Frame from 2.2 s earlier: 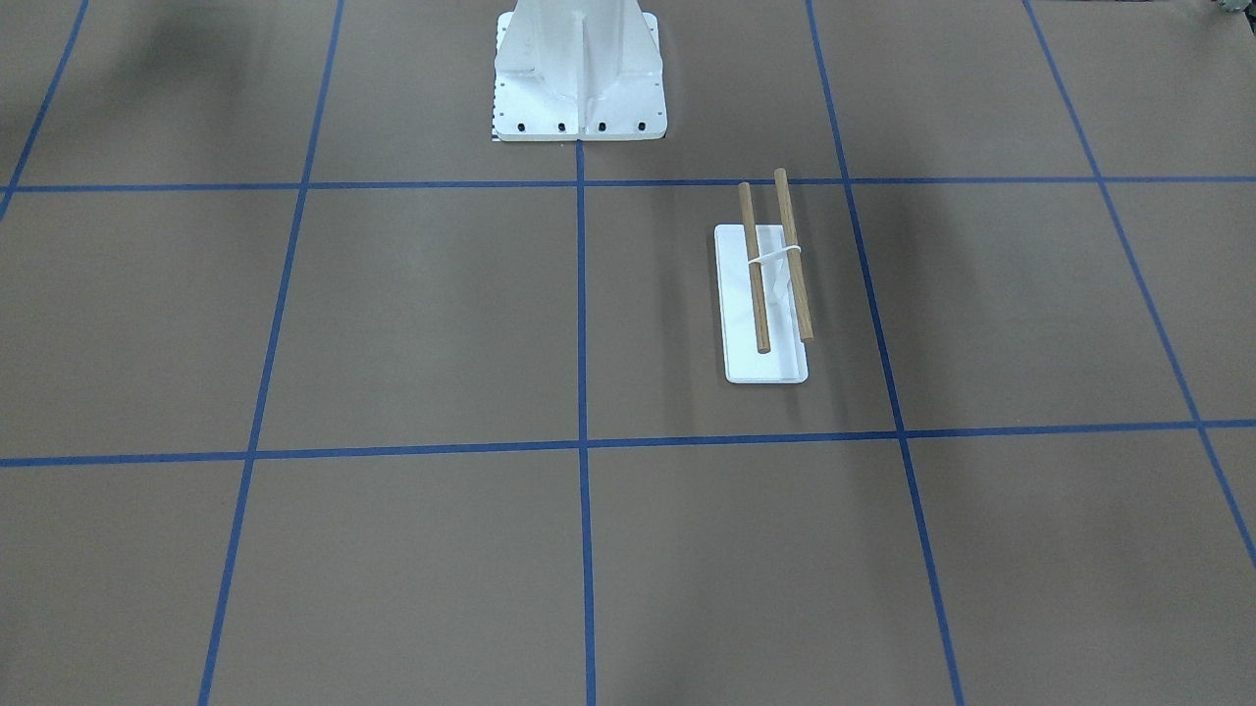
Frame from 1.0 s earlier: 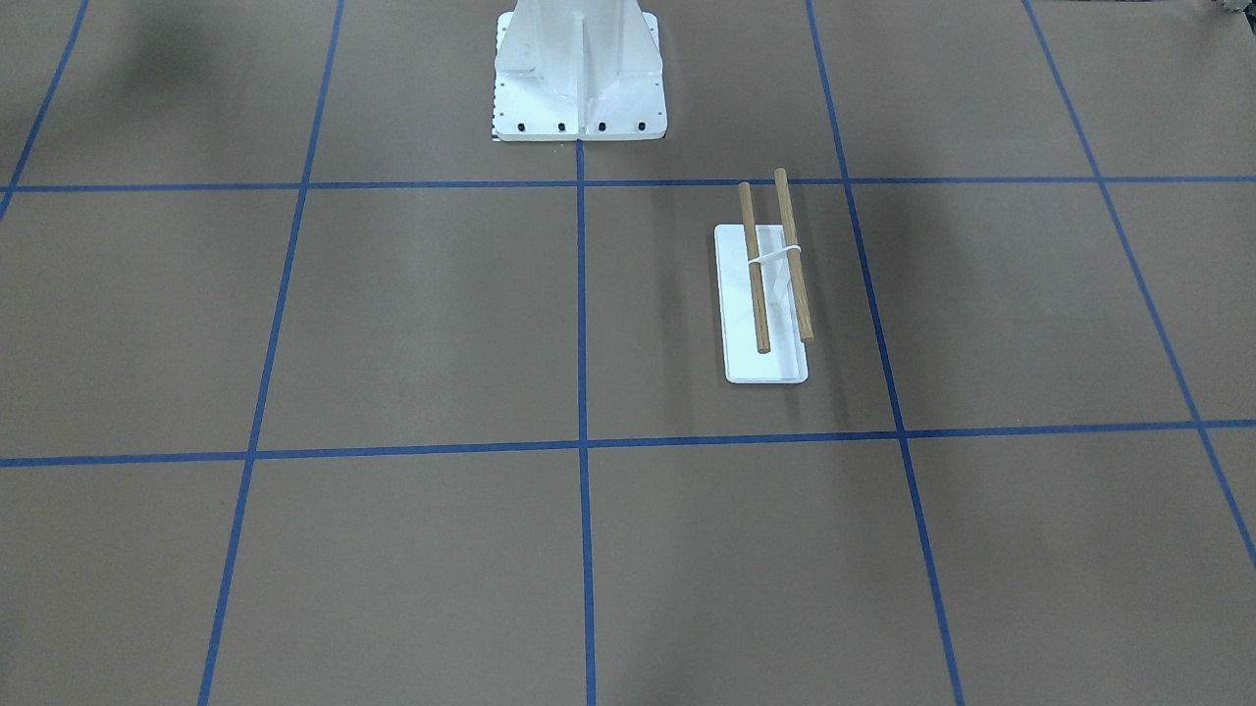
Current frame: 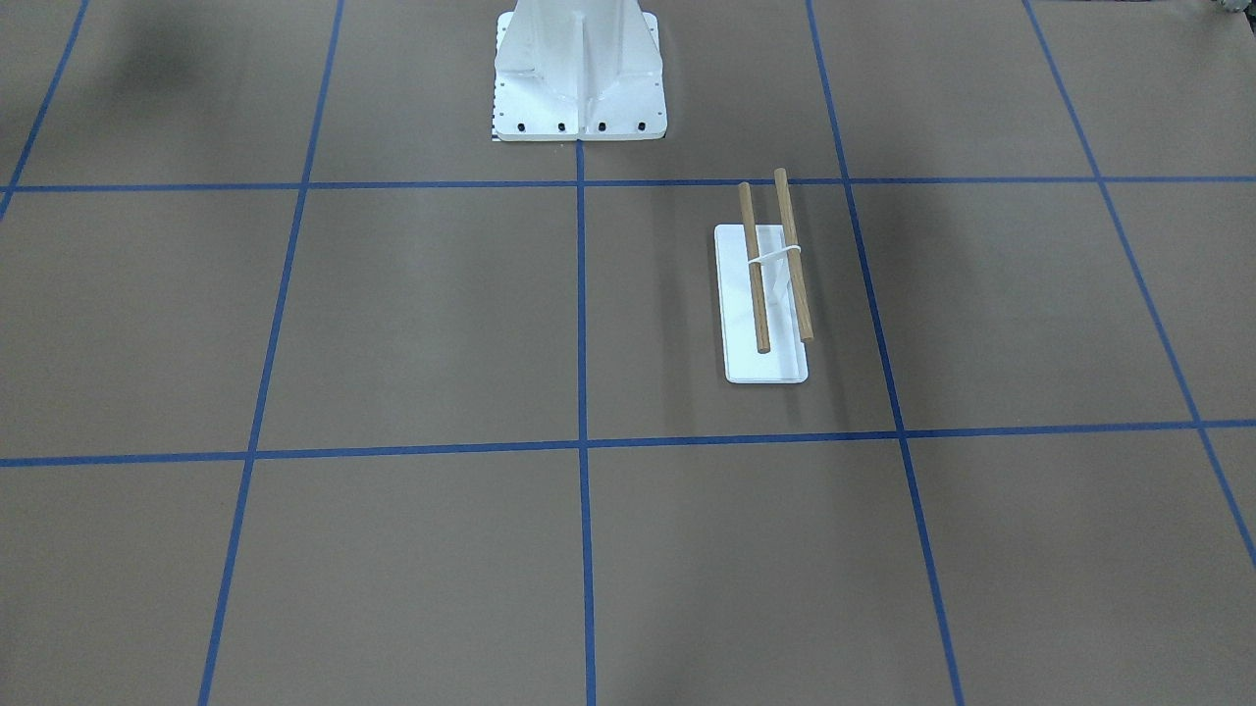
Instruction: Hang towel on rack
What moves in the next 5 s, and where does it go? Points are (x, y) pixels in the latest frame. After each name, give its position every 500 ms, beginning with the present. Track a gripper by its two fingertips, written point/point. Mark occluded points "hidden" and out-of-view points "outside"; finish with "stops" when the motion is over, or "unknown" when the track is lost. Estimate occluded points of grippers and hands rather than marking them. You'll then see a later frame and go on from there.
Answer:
grey and blue towel: hidden hidden hidden hidden hidden hidden hidden hidden (59, 351) (121, 330) (222, 296)
robot's left gripper: outside outside outside outside outside outside outside outside (1124, 347)/(1052, 339) (873, 294)/(816, 304) (729, 252)/(686, 276)
robot's right gripper: outside outside outside outside outside outside outside outside outside (43, 304)/(39, 305) (168, 249)/(164, 250)

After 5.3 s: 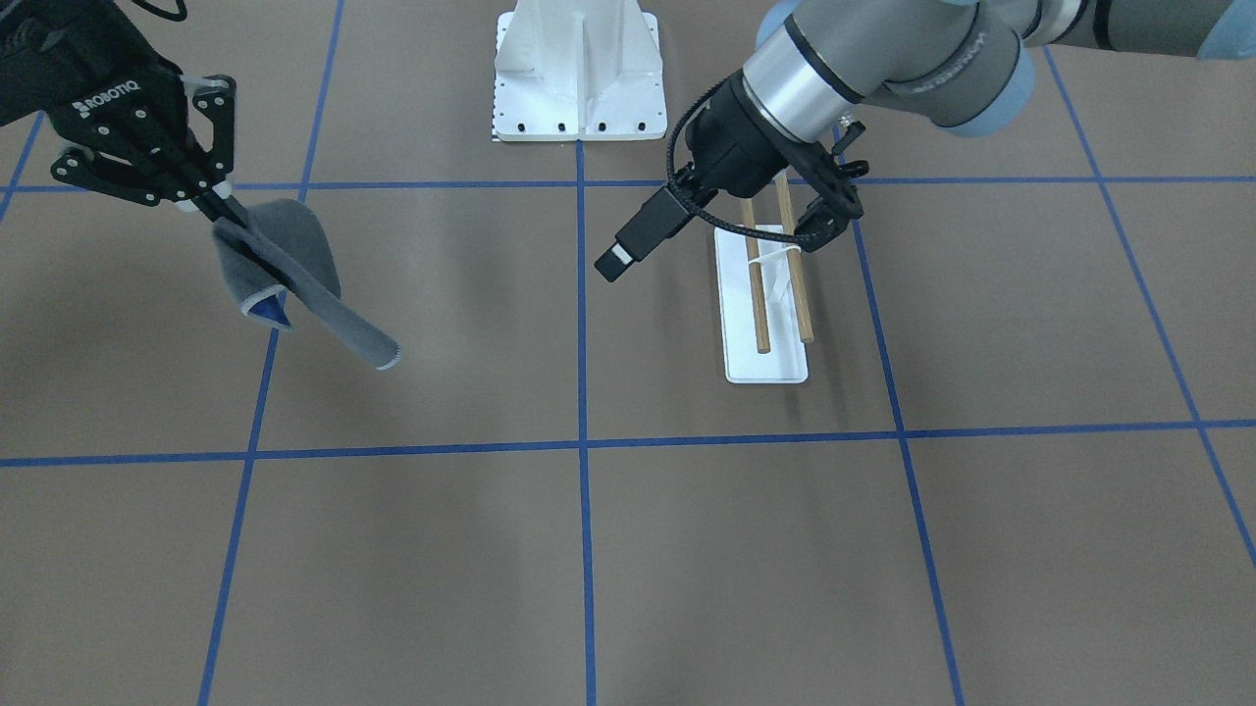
grey and blue towel: (292, 273) (365, 251) (421, 233) (432, 225) (443, 217) (475, 220) (545, 243) (614, 265) (689, 262) (735, 250) (760, 249)
robot's left gripper: (642, 238)/(604, 270) (560, 247)/(524, 276) (531, 253)/(502, 288) (526, 249)/(497, 287) (516, 259)/(500, 284) (522, 273)/(521, 273) (579, 268)/(578, 268) (602, 247)/(600, 247) (705, 218)/(704, 218) (769, 223)/(768, 223) (828, 236)/(828, 236)
robot's right gripper: (241, 226)/(238, 228) (319, 196)/(315, 198) (373, 165)/(370, 167) (394, 142)/(391, 144) (400, 137)/(398, 139) (395, 148)/(379, 157) (378, 151)/(285, 197) (291, 226)/(182, 262) (213, 310)/(105, 328) (192, 331)/(84, 345) (185, 334)/(75, 347)

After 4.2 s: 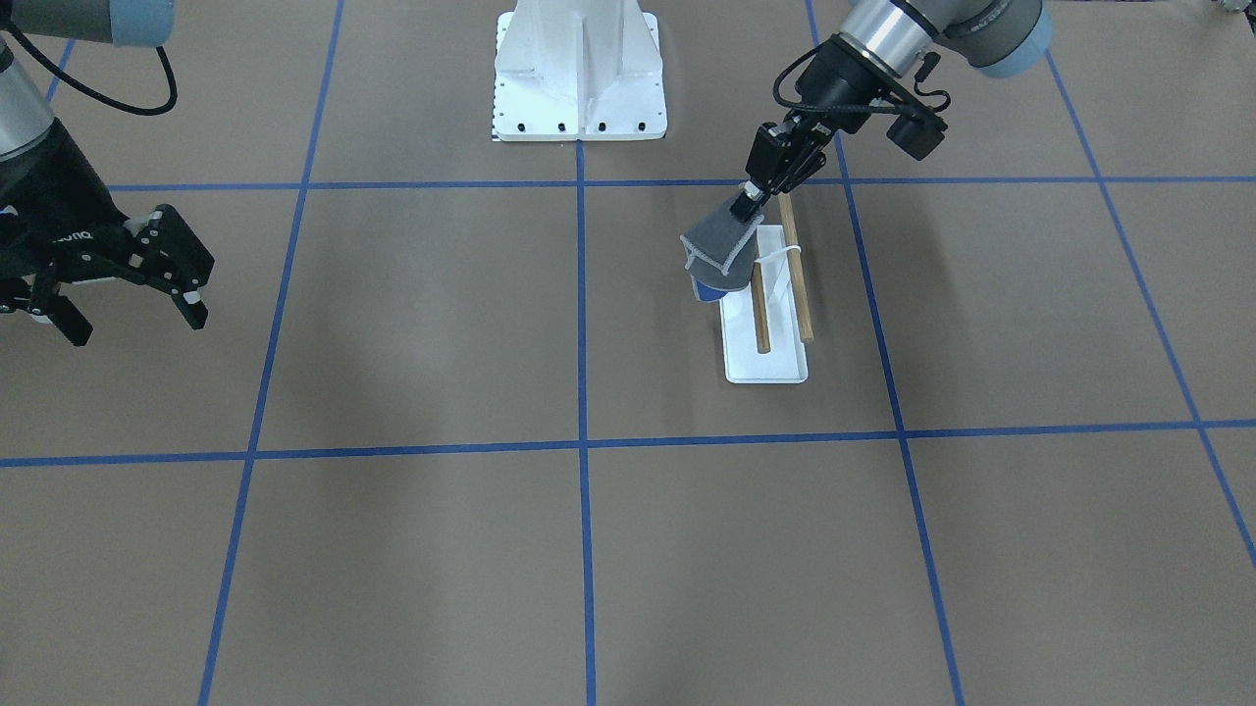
grey and blue towel: (720, 251) (745, 250) (769, 248) (791, 247) (795, 250) (798, 250) (798, 251) (785, 249) (772, 247) stops
robot's left gripper: (737, 217)/(736, 216) (789, 228)/(788, 228) (852, 239)/(851, 239) (874, 252)/(873, 252) (882, 262)/(882, 262) (895, 266)/(894, 267) (900, 264)/(893, 271) (947, 266)/(923, 280) (1109, 302)/(1064, 310) outside/(1205, 321) outside/(1238, 310)
robot's right gripper: (200, 323)/(92, 338) (188, 333)/(79, 347) (184, 334)/(74, 348) (177, 337)/(67, 349) (172, 341)/(62, 353) (159, 358)/(51, 366) (135, 365)/(31, 368) (113, 360)/(11, 362) (52, 352)/outside outside outside

